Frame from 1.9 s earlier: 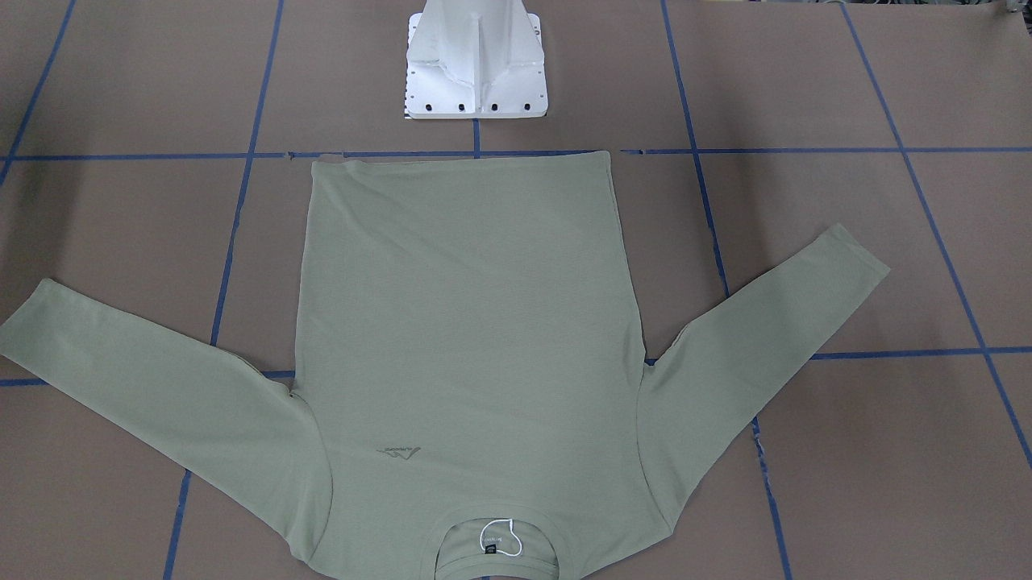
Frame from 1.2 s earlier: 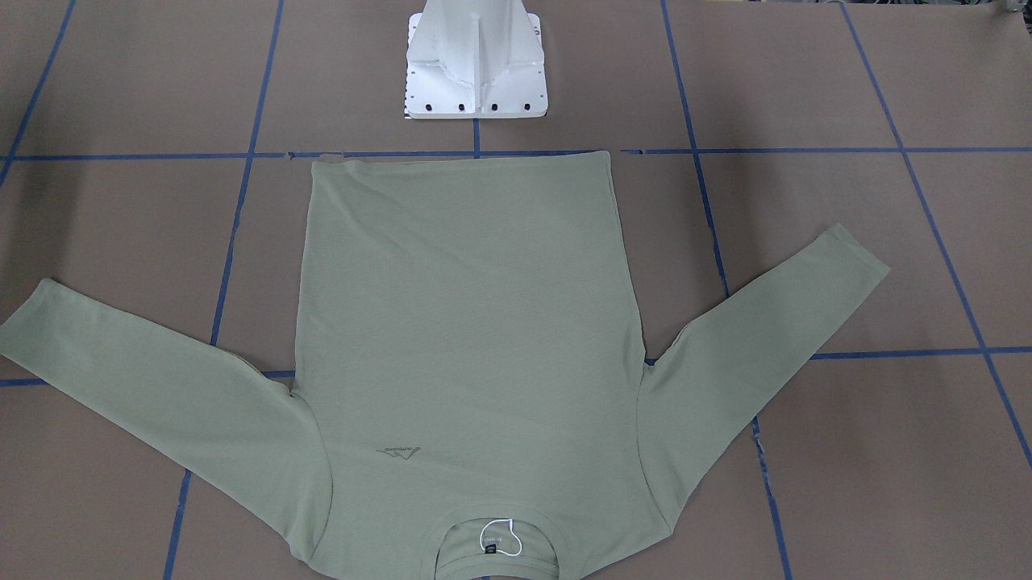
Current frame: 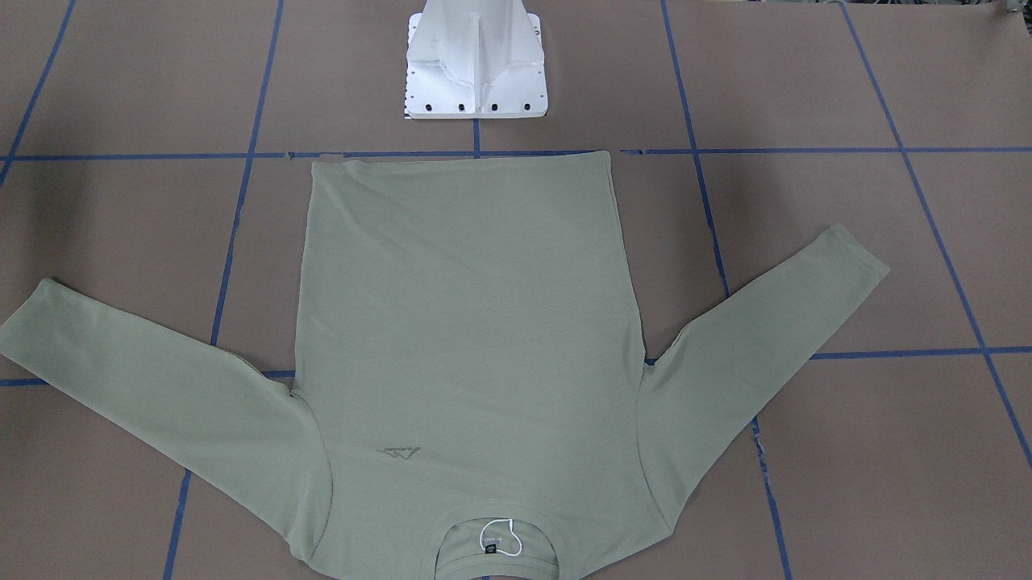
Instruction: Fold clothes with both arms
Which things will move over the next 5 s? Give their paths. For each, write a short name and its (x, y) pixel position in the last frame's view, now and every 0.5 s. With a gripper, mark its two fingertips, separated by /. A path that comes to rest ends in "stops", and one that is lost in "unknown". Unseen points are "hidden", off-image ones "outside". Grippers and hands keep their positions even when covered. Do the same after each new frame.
green long-sleeve shirt: (463, 379) (463, 379) (463, 379) (463, 379) (463, 379) (463, 379) (463, 379) (463, 379) (465, 379) (476, 380) (487, 379)
robot's right gripper: outside outside outside (20, 329)/outside (19, 328)/outside (22, 329)/outside (18, 332)/outside (7, 335)/(5, 335) (9, 322)/(8, 322) (144, 315)/(143, 315) (334, 346)/(333, 346)

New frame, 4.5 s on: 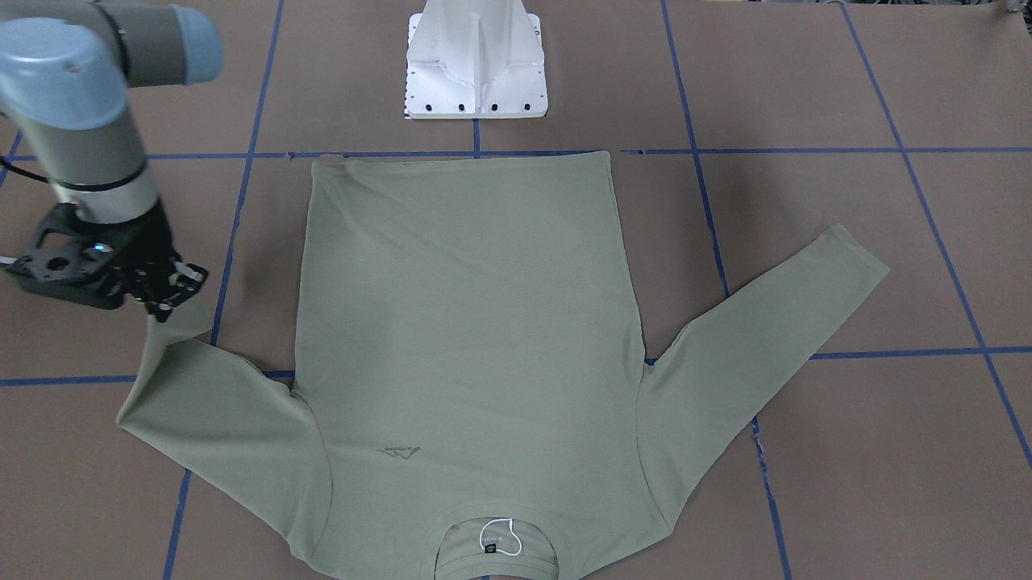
green long-sleeve shirt: (477, 380) (487, 378) (497, 377) (505, 375) stops
robot's left gripper: outside outside outside outside outside outside outside outside (998, 250)/(948, 246) (910, 226)/(873, 223) (872, 220)/(836, 216)
robot's right gripper: (161, 317)/(159, 317) (345, 348)/(344, 347) (481, 366)/(480, 366) (562, 355)/(560, 355) (620, 353)/(617, 353) (670, 357)/(634, 356) (659, 369)/(583, 366) (479, 389)/(396, 391) (303, 373)/(217, 383) (282, 366)/(195, 375) (279, 361)/(192, 370)

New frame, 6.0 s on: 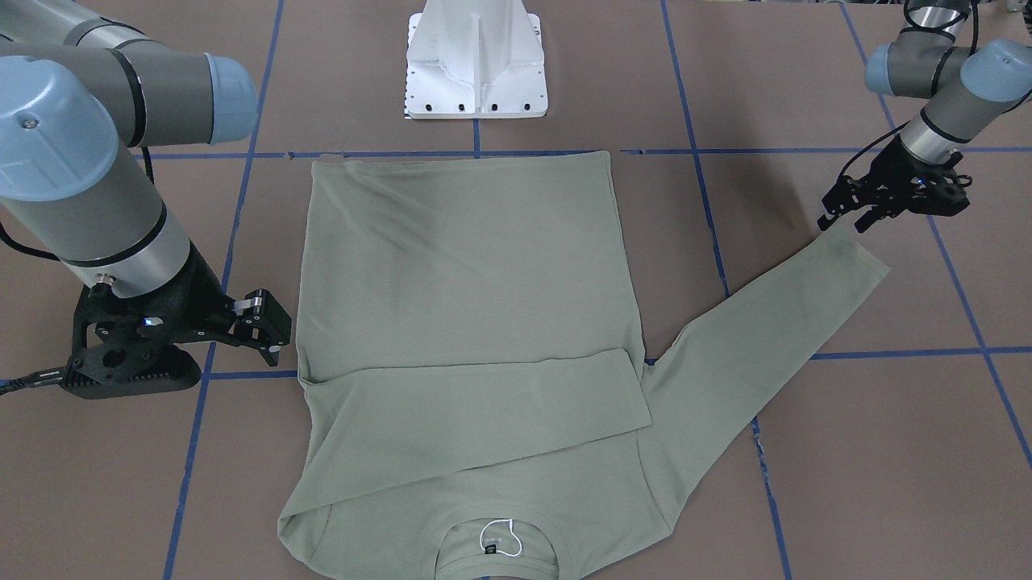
green long-sleeve shirt: (508, 374) (508, 374) (508, 374) (505, 375) (502, 377) (492, 375) (483, 374) stops
robot's left gripper: (854, 230)/(819, 227) (847, 231)/(814, 229) (835, 233)/(822, 232) (826, 231)/(825, 231) (799, 263)/(797, 262) (705, 331)/(703, 330) (558, 383)/(554, 382) (403, 378)/(399, 378) (368, 358)/(356, 355) (410, 345)/(345, 323) (559, 310)/(497, 286)
robot's right gripper: (273, 359)/(187, 368) (272, 359)/(186, 368) (272, 359)/(186, 368) (273, 356)/(187, 365) (273, 354)/(187, 364) (273, 353)/(186, 363) (253, 357)/(166, 367) (220, 352)/(130, 360) (215, 348)/(126, 356) (224, 351)/(136, 359) (300, 326)/(222, 330)

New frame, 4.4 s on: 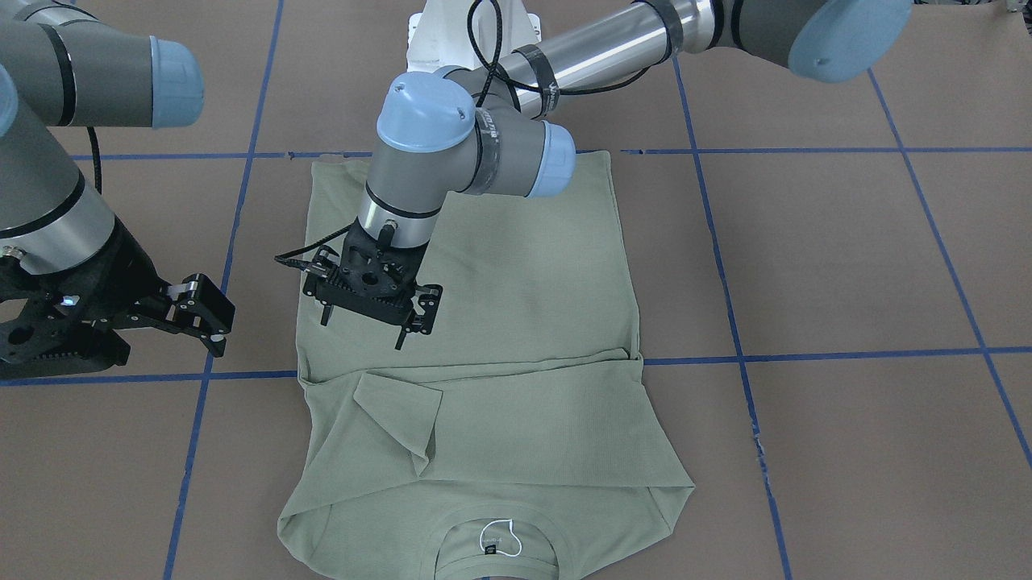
robot's left gripper: (393, 346)/(334, 326) (530, 322)/(467, 299) (638, 262)/(579, 239) (681, 203)/(627, 187) (648, 171)/(605, 163) (634, 165)/(593, 162) (606, 157)/(569, 156) (608, 158)/(571, 158) (609, 162)/(575, 162) (603, 161)/(577, 161) (591, 162)/(588, 162)
robot's right gripper: (220, 350)/(131, 358) (277, 339)/(196, 344) (345, 256)/(277, 258) (351, 184)/(292, 185) (349, 169)/(297, 170) (338, 167)/(288, 170) stops

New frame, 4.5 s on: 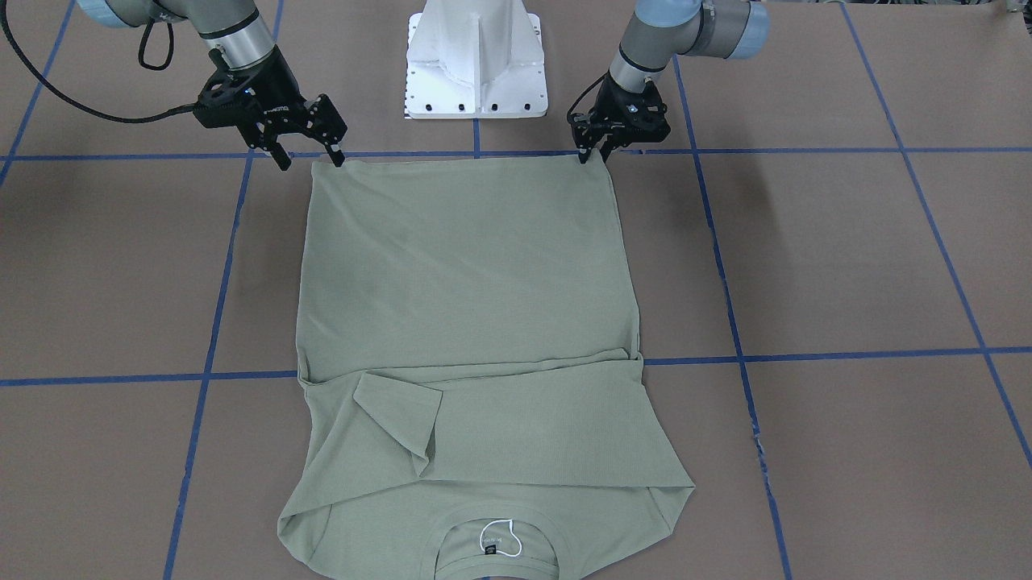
green long-sleeve shirt: (477, 371) (477, 371) (477, 371) (477, 369) (477, 368) (477, 367) (477, 367) (477, 366) (476, 335) (471, 245) (477, 269)
robot's left gripper: (601, 161)/(579, 161) (591, 162)/(588, 162) (582, 152)/(580, 151) (578, 145)/(575, 145) (576, 138)/(574, 138) (576, 137)/(573, 136) (576, 134)/(573, 133) (576, 133)/(573, 132) (585, 92)/(582, 91) (596, 3)/(593, 2) (594, 129)/(591, 129)
robot's right gripper: (340, 166)/(290, 169) (340, 168)/(290, 171) (334, 171)/(289, 170) (341, 165)/(298, 163) (346, 164)/(306, 162) (344, 167)/(307, 165) (343, 170)/(309, 168) (333, 169)/(330, 169) (320, 111)/(317, 111) (293, 43)/(290, 43) (317, 155)/(314, 155)

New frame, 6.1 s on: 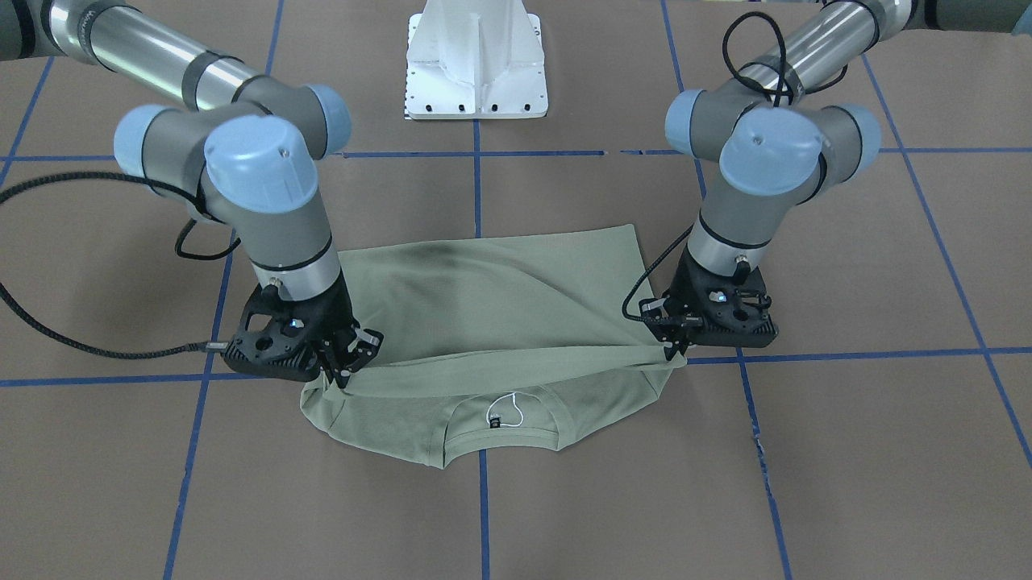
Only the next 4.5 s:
green long-sleeve shirt: (490, 340) (490, 340) (490, 341) (490, 342) (490, 342) (490, 342) (490, 342) (490, 342) (506, 343) (527, 345)
robot's left gripper: (673, 356)/(669, 355) (660, 375)/(656, 375) (655, 371)/(650, 371) (673, 347)/(627, 339) (668, 262)/(614, 251) (658, 248)/(614, 239) (646, 249)/(606, 242) (627, 247)/(615, 245) (629, 245)/(628, 244) (711, 310)/(709, 310)
robot's right gripper: (342, 384)/(339, 384) (321, 428)/(318, 428) (325, 436)/(300, 432) (355, 424)/(291, 416) (359, 419)/(291, 412) (359, 418)/(292, 410) (358, 412)/(291, 405) stops

